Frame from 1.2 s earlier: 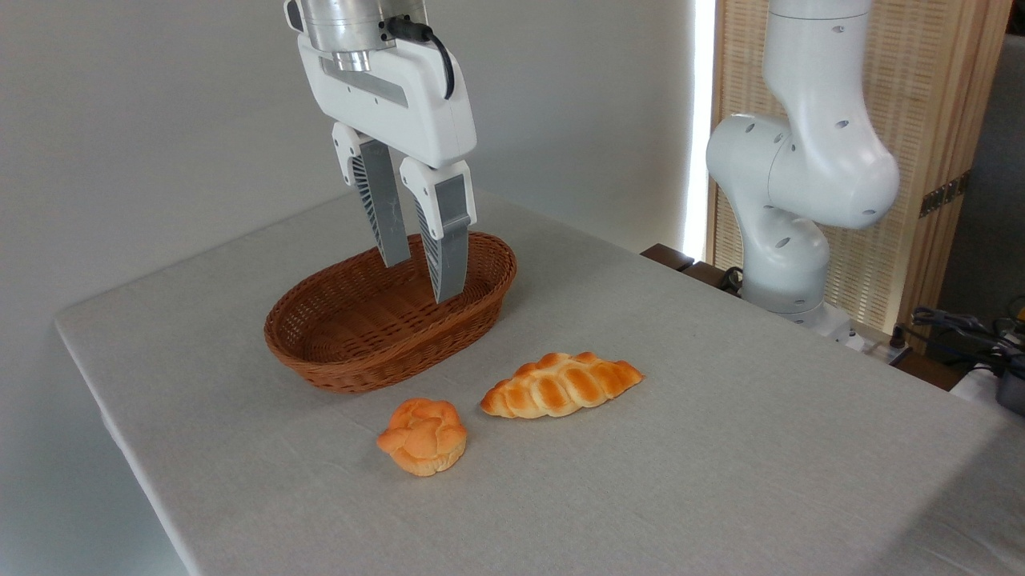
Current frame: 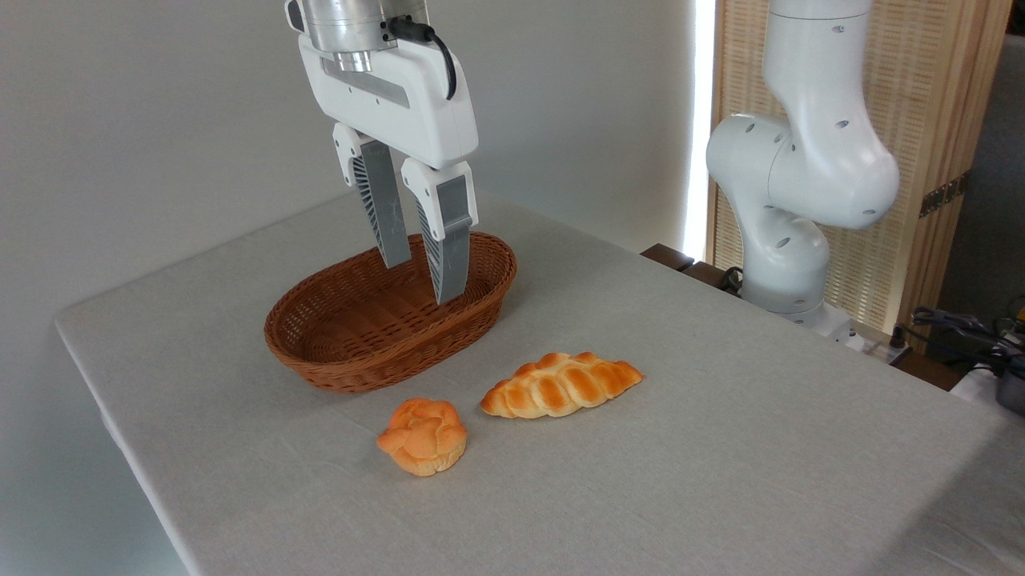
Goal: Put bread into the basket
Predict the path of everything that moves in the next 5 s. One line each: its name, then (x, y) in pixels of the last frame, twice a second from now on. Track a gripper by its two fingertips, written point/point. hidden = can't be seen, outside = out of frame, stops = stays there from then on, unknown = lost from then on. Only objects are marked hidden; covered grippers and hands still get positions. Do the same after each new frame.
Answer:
round orange bread roll: (423, 437) (423, 437) (423, 437) (423, 437) (423, 437) (423, 437) (415, 435) (381, 384) (330, 307) (327, 311) (344, 330)
robot gripper: (397, 262)/(450, 299) (387, 280)/(437, 317) (391, 330)/(437, 370) (405, 403)/(445, 446) (407, 402)/(447, 446) (404, 412)/(446, 457) (404, 419)/(431, 448) (376, 371)/(392, 389) (326, 293)/(341, 311) (319, 292)/(333, 313) (319, 293)/(340, 322)

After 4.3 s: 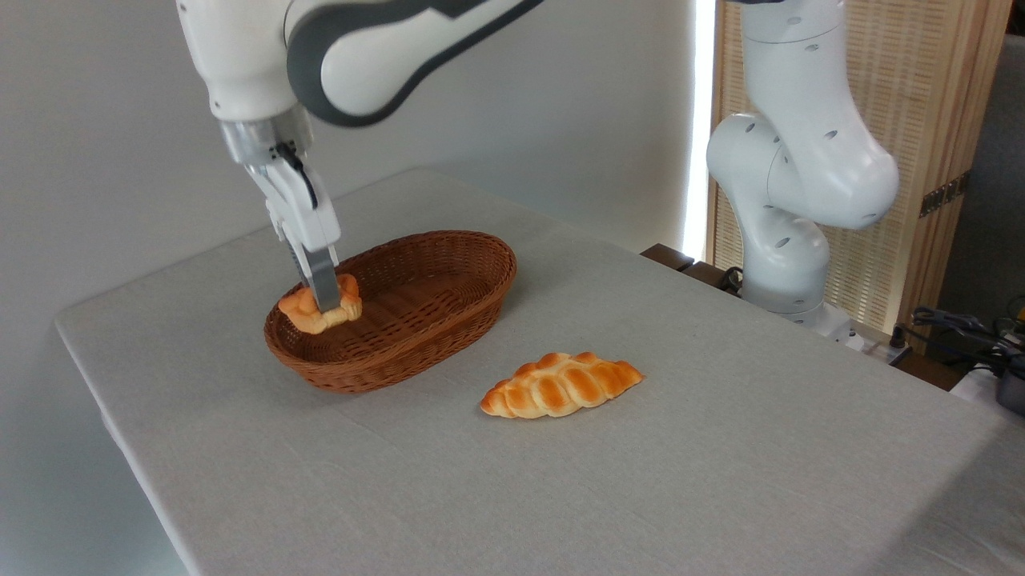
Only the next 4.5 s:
round orange bread roll: (320, 304) (337, 322) (354, 341) stops
robot gripper: (319, 291)/(330, 309) (319, 293)/(337, 318) (319, 294)/(344, 328) (293, 280)/(333, 318) (370, 274)/(416, 317) (377, 268)/(425, 310) (384, 262)/(434, 302) stops

